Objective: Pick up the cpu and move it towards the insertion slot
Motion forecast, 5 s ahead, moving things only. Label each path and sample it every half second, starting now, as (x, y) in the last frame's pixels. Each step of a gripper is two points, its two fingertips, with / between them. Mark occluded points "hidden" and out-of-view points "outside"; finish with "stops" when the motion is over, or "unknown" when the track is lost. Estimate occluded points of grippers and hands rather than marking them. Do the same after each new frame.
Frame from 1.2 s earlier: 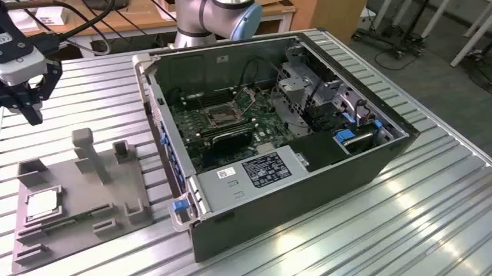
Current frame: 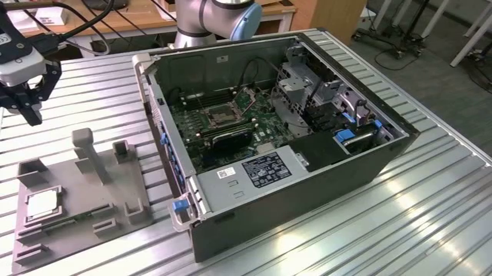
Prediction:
gripper: (44, 128)/(44, 128) (44, 128)/(43, 129) (43, 129)/(43, 129) (43, 129)/(43, 129) (40, 130)/(40, 130) (40, 133)/(39, 133) (41, 136)/(40, 136) (41, 137)/(41, 137) stops

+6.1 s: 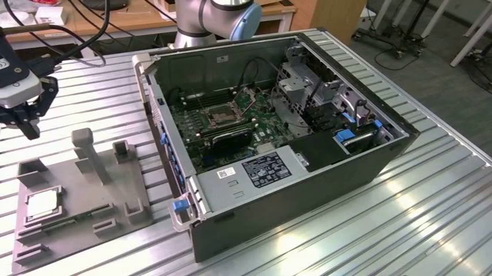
gripper: (42, 141)/(42, 141) (42, 142)/(42, 142) (42, 142)/(42, 142) (43, 143)/(42, 143) (43, 144)/(43, 144) (44, 146)/(44, 146) (46, 148)/(45, 148) (46, 149)/(45, 149) (46, 149)/(46, 149) (47, 150)/(47, 150) (49, 153)/(49, 153)

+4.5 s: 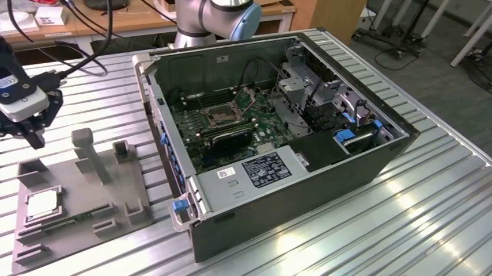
gripper: (47, 150)/(47, 150) (49, 153)/(49, 153) (51, 155)/(50, 155) (48, 159)/(47, 159) (42, 163)/(41, 163) (38, 165)/(37, 165) (37, 166)/(37, 166) (37, 166)/(37, 166) (38, 166)/(37, 166) stops

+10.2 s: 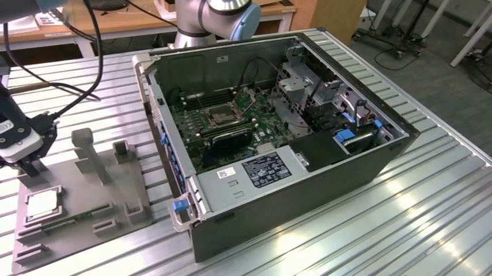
gripper: (44, 177)/(43, 177) (45, 178)/(45, 179) (46, 181)/(46, 181) (46, 184)/(46, 184) (47, 188)/(46, 188) (47, 192)/(46, 192) (47, 194)/(47, 194) stops

